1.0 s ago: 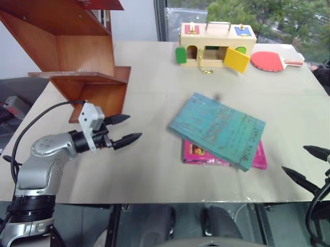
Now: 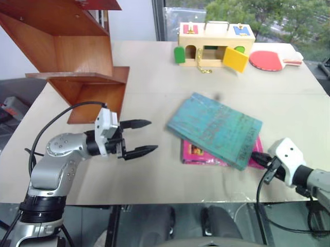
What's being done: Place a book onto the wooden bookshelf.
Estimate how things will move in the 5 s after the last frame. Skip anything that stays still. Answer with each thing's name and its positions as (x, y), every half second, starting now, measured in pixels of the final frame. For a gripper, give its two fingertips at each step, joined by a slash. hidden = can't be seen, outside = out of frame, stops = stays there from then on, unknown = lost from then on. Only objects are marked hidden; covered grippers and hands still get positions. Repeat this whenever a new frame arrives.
teal book: (214, 130) (206, 127) (202, 126) (200, 127) (191, 130) (188, 132) (189, 131) (190, 130) (177, 109) (218, 28) (125, 45)
left gripper: (152, 122)/(158, 147) (155, 125)/(162, 149) (159, 129)/(167, 152) (159, 132)/(166, 156) (155, 132)/(163, 154) (154, 131)/(159, 144) (164, 132)/(162, 135) (180, 127)/(176, 131) (168, 109)/(165, 114) (186, 42)/(179, 49) (123, 48)/(119, 58)
right gripper: (250, 153)/(248, 155) (247, 127)/(247, 130) (254, 93)/(256, 98) (228, 110)/(229, 113) (216, 117)/(217, 121) (227, 124)/(221, 136) (249, 133)/(233, 158) (247, 138)/(229, 168) (238, 135)/(221, 165) (229, 131)/(215, 162) (222, 117)/(209, 147)

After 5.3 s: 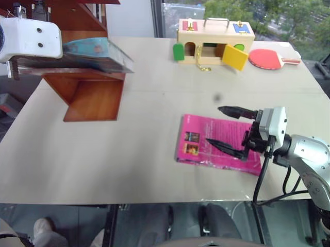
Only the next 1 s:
teal book: (70, 55) (65, 63) (69, 63)
left gripper: (85, 51)/(82, 64) (77, 38)/(82, 72) (147, 98)/(161, 118)
right gripper: (218, 108)/(206, 139) (217, 95)/(204, 126) (240, 115)/(224, 136)

